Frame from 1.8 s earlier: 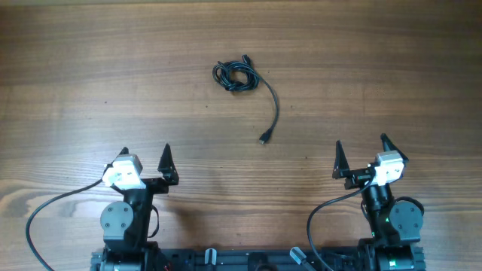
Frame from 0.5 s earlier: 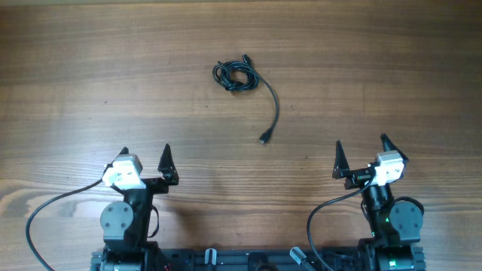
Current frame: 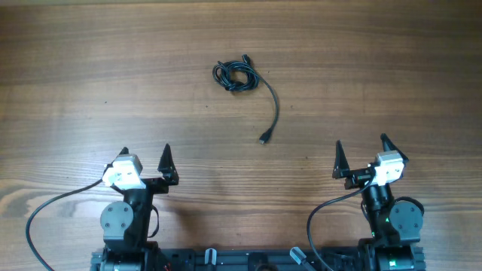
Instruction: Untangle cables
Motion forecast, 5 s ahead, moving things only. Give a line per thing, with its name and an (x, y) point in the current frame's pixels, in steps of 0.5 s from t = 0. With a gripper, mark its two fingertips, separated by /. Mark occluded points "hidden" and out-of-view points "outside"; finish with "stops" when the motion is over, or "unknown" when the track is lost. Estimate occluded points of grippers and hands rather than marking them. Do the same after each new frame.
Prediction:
robot's left gripper: (128, 148)/(166, 145) (128, 148)/(166, 145) (128, 148)/(166, 145) (128, 148)/(166, 145) (128, 148)/(166, 145) (128, 148)/(166, 145) (128, 148)/(166, 145) (132, 128)/(172, 127) (182, 54)/(219, 55) (213, 59)/(243, 54) (210, 60)/(229, 50)
robot's right gripper: (339, 142)/(380, 135) (338, 142)/(380, 135) (338, 142)/(380, 135) (339, 142)/(380, 135) (339, 142)/(380, 135) (338, 142)/(380, 135) (339, 142)/(380, 135) (330, 136)/(371, 120) (320, 96)/(356, 84) (309, 83)/(334, 86) (311, 81)/(335, 88)

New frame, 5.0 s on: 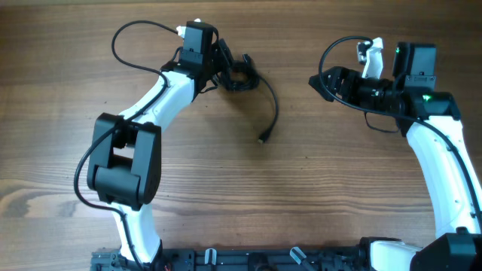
tangled black cable bundle: (244, 83) (253, 86) (274, 102) (285, 107) (289, 104) (292, 102) (296, 101) (304, 99) (306, 93) (306, 99) (312, 102)
robot's left gripper: (210, 60)/(229, 50) (225, 70)/(230, 67) (238, 92)/(246, 89) (264, 109)/(264, 109) (270, 79)/(270, 79) (280, 84)/(291, 83) (282, 90)/(293, 92) (287, 93)/(287, 93) (293, 84)/(293, 84) (293, 87)/(294, 87) (281, 69)/(281, 69)
robot's right gripper: (311, 81)/(335, 88) (313, 82)/(338, 90) (313, 82)/(339, 90) (316, 84)/(343, 93) (313, 88)/(339, 97) (320, 86)/(349, 97) (319, 87)/(349, 98) (319, 87)/(349, 98) (317, 88)/(346, 93) (306, 95)/(323, 99) (305, 94)/(307, 95)

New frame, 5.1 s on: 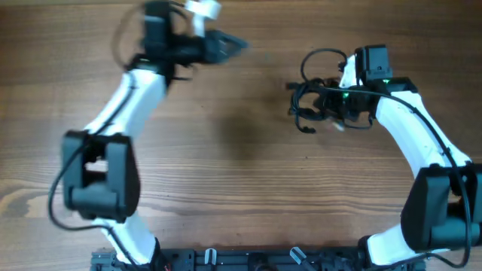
tangled black cable bundle: (313, 103) (295, 136) (297, 135) (297, 135) (295, 132) (292, 117) (294, 109) (317, 102) (309, 110) (297, 118) (294, 117)
robot's left gripper: (252, 48)/(252, 48) (238, 52)/(238, 52) (272, 102)/(283, 102) (276, 127)/(284, 129) (280, 127)/(280, 127) (275, 96)/(276, 96) (282, 97)/(282, 97) (242, 78)/(242, 78) (254, 70)/(267, 68) (282, 99)/(293, 100) (282, 98)/(282, 97)
robot's right gripper: (316, 104)/(318, 105) (293, 114)/(312, 113) (322, 98)/(345, 110) (322, 98)/(345, 110) (321, 99)/(345, 111) (285, 112)/(299, 107) (296, 100)/(298, 100) (333, 100)/(335, 102) (299, 106)/(302, 105) stops

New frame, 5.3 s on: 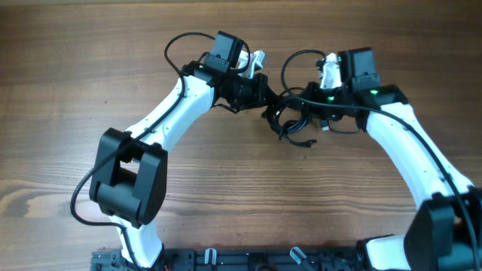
tangled black cable bundle: (291, 116) (309, 105) (312, 77) (310, 77) (264, 105) (279, 95) (276, 96) (275, 98) (287, 92) (297, 92) (297, 104)
robot's left gripper: (274, 101)/(274, 101) (283, 101)/(283, 101) (285, 96)/(285, 96) (285, 91)/(285, 91) (274, 97)/(274, 97) (282, 79)/(282, 79) (282, 79)/(282, 79) (282, 79)/(282, 79) (282, 79)/(282, 79) (295, 88)/(295, 88) (301, 92)/(301, 92)
robot's right gripper: (296, 101)/(298, 102) (313, 77)/(315, 77) (316, 43)/(317, 45) (325, 40)/(327, 44) (332, 60)/(339, 65) (299, 66)/(309, 82) (299, 67)/(305, 89) (284, 86)/(288, 102) (296, 74)/(296, 74) (286, 71)/(286, 71) (282, 61)/(300, 73)

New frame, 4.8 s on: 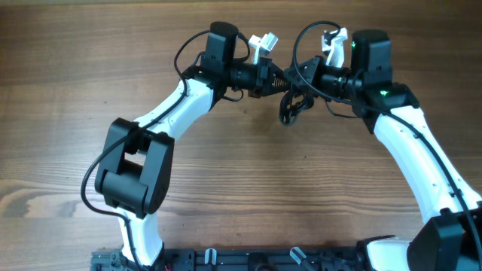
tangled black cable bundle: (295, 101) (299, 108) (286, 112) (279, 115) (281, 115) (283, 116) (288, 116) (293, 115) (298, 115) (272, 88) (262, 79)
robot's left gripper: (298, 85)/(298, 85) (301, 94)/(301, 94) (299, 94)/(299, 94) (289, 86)/(289, 85) (290, 81)/(290, 81) (291, 57)/(291, 57) (278, 70)/(278, 70) (268, 97)/(285, 94) (291, 107)/(292, 107) (246, 89)/(247, 88) (245, 73)/(246, 73)
robot's right gripper: (285, 74)/(285, 74) (310, 62)/(330, 71) (317, 80)/(334, 72) (285, 94)/(293, 82) (318, 80)/(321, 81) (310, 102)/(313, 103) (316, 88)/(319, 89) (315, 96)/(318, 96) (315, 97)/(318, 98) (305, 95)/(318, 96) (280, 96)/(294, 96)

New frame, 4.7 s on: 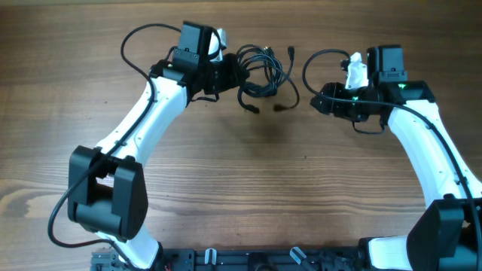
tangled black cable bundle: (262, 77) (262, 81) (263, 85) (262, 86) (267, 85) (292, 100) (283, 106) (282, 110) (282, 115) (273, 128) (256, 151)
robot's left gripper: (245, 75)/(246, 75) (251, 85)/(252, 84) (251, 91)/(252, 91) (258, 84)/(259, 83) (252, 73)/(252, 72) (229, 68)/(237, 61) (262, 95)/(267, 93) (273, 88)/(274, 88) (266, 106)/(267, 104) (261, 128)/(261, 126) (234, 154)/(234, 152)
robot's right gripper: (312, 101)/(329, 106) (272, 87)/(286, 86) (275, 89)/(279, 89) (268, 97)/(275, 97) (274, 89)/(276, 89) (301, 105)/(303, 105) (289, 109)/(290, 110) (283, 109)/(284, 110) (290, 102)/(306, 108) (304, 93)/(323, 93) (272, 136)/(282, 131)

